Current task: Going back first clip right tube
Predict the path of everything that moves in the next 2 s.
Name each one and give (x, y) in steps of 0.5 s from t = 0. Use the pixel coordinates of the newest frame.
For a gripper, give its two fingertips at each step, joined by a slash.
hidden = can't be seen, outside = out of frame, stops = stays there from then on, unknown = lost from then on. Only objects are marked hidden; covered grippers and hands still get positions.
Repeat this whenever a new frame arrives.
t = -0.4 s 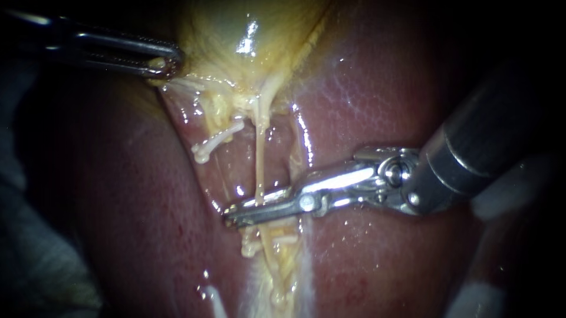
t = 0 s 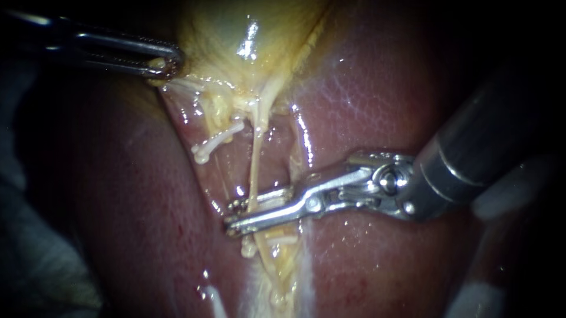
white surgical clip: (258, 215) (262, 204) (264, 204) (266, 205) (269, 205)
thin pale tissue tube: (253, 193) (259, 191) (264, 190) (268, 190) (272, 189)
right gripper: (225, 230)/(229, 206) (233, 216)/(237, 186) (256, 213)/(258, 178) (279, 209)/(278, 169) (302, 205)/(299, 160)

